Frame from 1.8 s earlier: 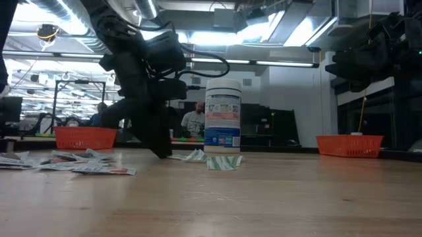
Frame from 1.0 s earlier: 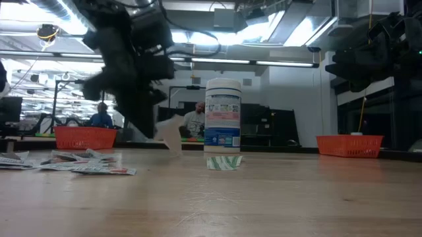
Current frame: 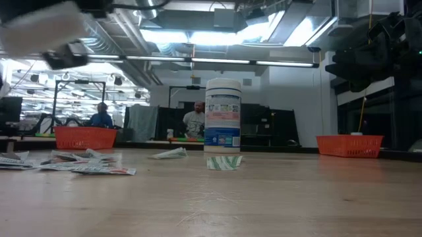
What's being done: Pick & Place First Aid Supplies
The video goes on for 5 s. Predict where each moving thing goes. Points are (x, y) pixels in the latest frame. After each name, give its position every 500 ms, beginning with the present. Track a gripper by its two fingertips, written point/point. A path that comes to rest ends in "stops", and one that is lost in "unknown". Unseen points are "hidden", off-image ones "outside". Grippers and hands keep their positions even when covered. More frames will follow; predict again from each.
robot's left gripper: outside outside outside outside outside outside outside (71, 78)/(59, 66) (158, 89)/(155, 85) (169, 129)/(171, 128) (178, 147)/(181, 145)

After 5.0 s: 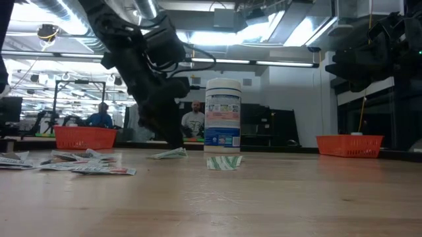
green and white bandage packet: (169, 154) (169, 155) (167, 153) (164, 135) (162, 106) (149, 68) (122, 43) hidden hidden hidden hidden
robot's left gripper: (178, 147)/(181, 145) (176, 152)/(180, 151) (174, 163)/(175, 163) (174, 156)/(174, 156) (179, 109)/(179, 109) (167, 63)/(167, 63) (89, 14)/(89, 14) outside outside outside outside

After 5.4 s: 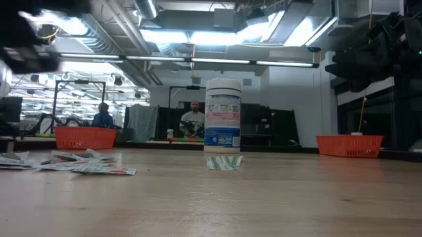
green and white bandage packet: (224, 163) (224, 163) (224, 163) (224, 162) (223, 161) (223, 151) (208, 118) hidden hidden hidden hidden
robot's left gripper: outside (122, 91)/(114, 85) (197, 106)/(196, 103) (211, 153)/(210, 153) (209, 161)/(208, 162) (221, 177)/(221, 177) (214, 136)/(214, 136) (181, 83)/(181, 83) (61, 41)/(61, 41) outside outside

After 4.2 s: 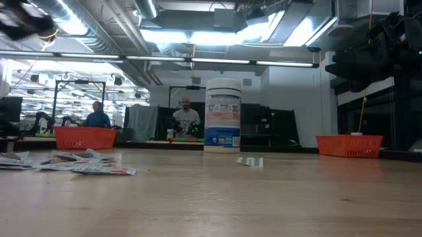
green and white bandage packet: (250, 161) (250, 161) (250, 161) (250, 161) (250, 161) (250, 161) (250, 161) (250, 161) (250, 161) (254, 159) (262, 152)
robot's left gripper: outside outside outside outside outside (166, 47)/(160, 40) (204, 80)/(202, 80) (230, 126)/(226, 129) (248, 132)/(244, 135) (256, 176)/(253, 181) (249, 184)/(249, 185)

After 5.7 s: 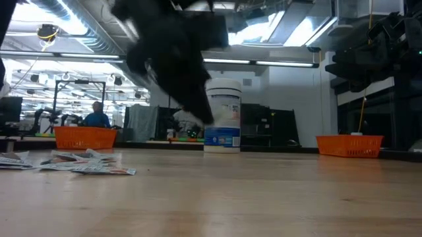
robot's left gripper: (210, 126)/(210, 126) outside outside outside outside outside outside (99, 90)/(95, 91) (97, 113)/(97, 117) (68, 151)/(66, 155) (69, 159)/(68, 160)

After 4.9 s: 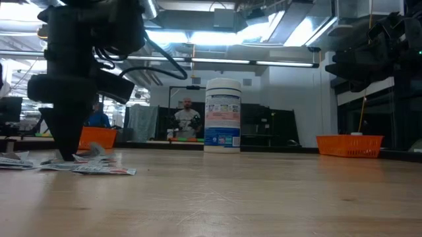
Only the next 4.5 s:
small white printed sachet: (83, 153) (80, 151) (109, 123) (130, 98) (120, 90) (114, 86) hidden hidden hidden hidden
robot's left gripper: (69, 160)/(67, 162) (67, 155)/(67, 155) (97, 132)/(97, 132) (130, 100)/(130, 100) (131, 86)/(131, 86) (100, 95)/(100, 95) (85, 102)/(86, 103) (87, 103)/(91, 107) (111, 100)/(114, 103) (148, 81)/(148, 79)

